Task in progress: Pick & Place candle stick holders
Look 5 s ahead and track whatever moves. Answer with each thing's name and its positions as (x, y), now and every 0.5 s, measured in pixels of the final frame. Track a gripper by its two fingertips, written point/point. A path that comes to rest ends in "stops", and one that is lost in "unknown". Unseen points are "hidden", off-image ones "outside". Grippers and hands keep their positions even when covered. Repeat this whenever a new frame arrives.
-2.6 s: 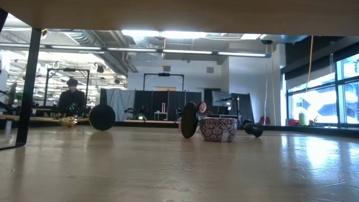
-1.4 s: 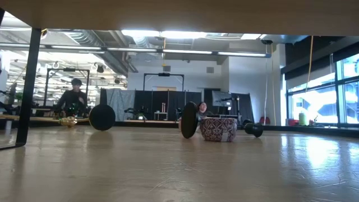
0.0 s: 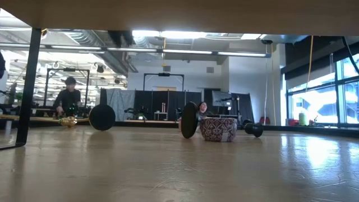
left gripper: (118, 47)/(129, 45) (100, 74)/(119, 74) (100, 68)/(117, 71) (81, 71)/(103, 79) (81, 83)/(107, 90) (91, 98)/(123, 101) (84, 100)/(111, 103) (79, 109)/(106, 109) (80, 115)/(103, 115) (82, 121)/(100, 120) (87, 122)/(100, 121)
right gripper: outside outside (195, 39)/(206, 54) (195, 34)/(206, 51) (197, 29)/(207, 47) (202, 28)/(212, 46) (208, 29)/(218, 47) (211, 29)/(221, 48) (212, 30)/(222, 48) stops

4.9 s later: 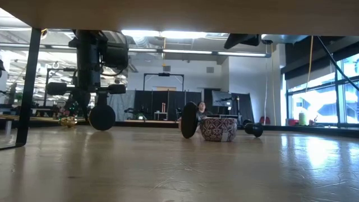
candlestick with round black base: (99, 118) (94, 117) (103, 103) hidden hidden hidden hidden hidden hidden hidden hidden
left gripper: (87, 121)/(100, 120) (88, 123)/(98, 123) (100, 108)/(107, 107) outside outside outside outside outside outside outside outside
right gripper: (214, 30)/(224, 48) (214, 30)/(224, 48) (214, 30)/(224, 48) (218, 27)/(228, 45) (220, 26)/(231, 44) outside outside outside outside outside outside

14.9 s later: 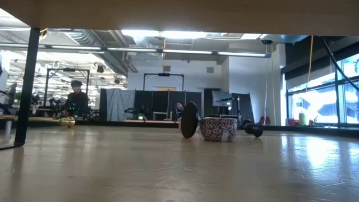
left gripper: outside outside outside (84, 63)/(86, 65) (61, 81)/(67, 82) (34, 99)/(45, 102) (15, 102)/(31, 109) (17, 105)/(30, 112) (19, 109)/(30, 114) (20, 112)/(29, 117) (17, 118)/(25, 123)

